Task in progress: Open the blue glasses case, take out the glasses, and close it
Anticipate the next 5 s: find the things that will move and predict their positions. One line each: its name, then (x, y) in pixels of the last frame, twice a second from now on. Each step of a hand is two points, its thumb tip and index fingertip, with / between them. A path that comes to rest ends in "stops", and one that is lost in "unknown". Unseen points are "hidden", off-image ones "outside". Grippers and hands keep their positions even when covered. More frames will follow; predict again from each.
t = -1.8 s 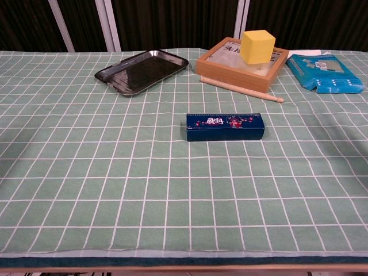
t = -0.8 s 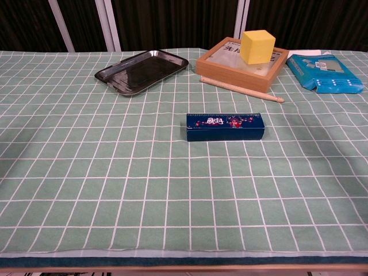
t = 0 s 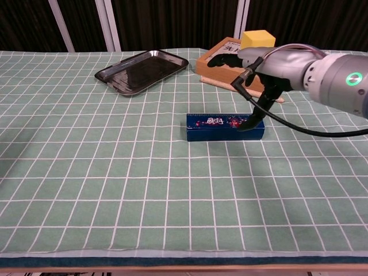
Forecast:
robot hand: (238, 129)/(208, 64) (223, 135)/(203, 92) (210, 134)/(201, 95) (206, 134)/(200, 99) (205, 135)/(201, 103) (206, 135)/(202, 107) (208, 136)/(202, 111) (209, 136)/(201, 113) (209, 136)/(200, 113) (210, 134)/(201, 112) (212, 128)/(202, 108)

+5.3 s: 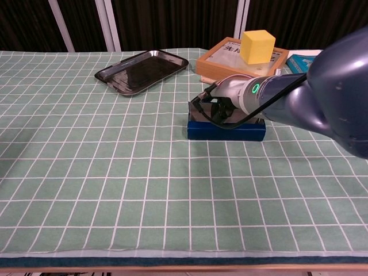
blue glasses case: (226, 122) (226, 122) (226, 123) (225, 120) (225, 121) (225, 121) (224, 122) (206, 139) (212, 159) (235, 157) (258, 149)
wire-frame glasses: hidden hidden hidden hidden hidden hidden hidden (214, 148) (231, 161) (254, 156) (275, 146)
robot hand: (214, 121)/(203, 104) (225, 114)/(212, 97) (232, 104)/(221, 83) (232, 108)/(222, 78) (236, 129)/(219, 99) (228, 143)/(213, 116) (224, 151)/(210, 124) (229, 170)/(211, 147) (254, 190)/(229, 167) (278, 174)/(257, 155) (290, 159)/(271, 141)

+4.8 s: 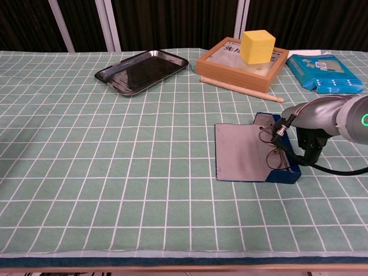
blue glasses case: (256, 150) (261, 148) (262, 148) (262, 148) (262, 148) (272, 153) (292, 155) (309, 157) (317, 154) stops
wire-frame glasses: (274, 147) (278, 144) (278, 143) (278, 143) (278, 143) (285, 144) (296, 140) (302, 139) (306, 138) stops
robot hand: (295, 160)/(276, 143) (282, 157)/(263, 138) (277, 166)/(257, 146) (294, 172)/(272, 152) (308, 180)/(287, 161) (329, 183)/(309, 165) (353, 169)/(332, 154) (362, 155)/(340, 140) (355, 140)/(337, 124) (338, 119)/(325, 107) (330, 119)/(320, 108)

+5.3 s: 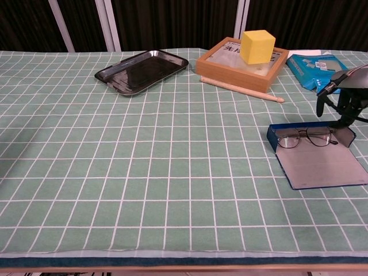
blue glasses case: (318, 154) (318, 154) (318, 154) (318, 154) (318, 154) (317, 155) (308, 150) (294, 139) (280, 127) (272, 119) (272, 118)
wire-frame glasses: (305, 137) (305, 137) (305, 137) (305, 137) (305, 138) (305, 138) (298, 132) (289, 122) (281, 114) (277, 121) (287, 139)
robot hand: (329, 125)/(319, 116) (321, 130)/(313, 121) (319, 130)/(312, 124) (318, 130)/(312, 125) (317, 130)/(312, 126) (315, 131)/(311, 126) (309, 124)/(306, 119) (299, 114)/(296, 109) (288, 105)/(286, 98) (281, 99)/(280, 90) (281, 98)/(280, 89)

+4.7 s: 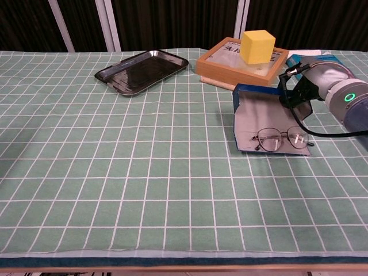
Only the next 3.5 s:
blue glasses case: (272, 120) (272, 116) (259, 111) (248, 112) (237, 106) (228, 107) (226, 112) (226, 112)
robot hand: (281, 100)/(280, 91) (281, 97)/(280, 88) (269, 89)/(269, 79) (255, 90)/(256, 80) (243, 85)/(242, 75) (234, 88)/(233, 53) (231, 81)/(235, 32) (323, 101)/(312, 32)

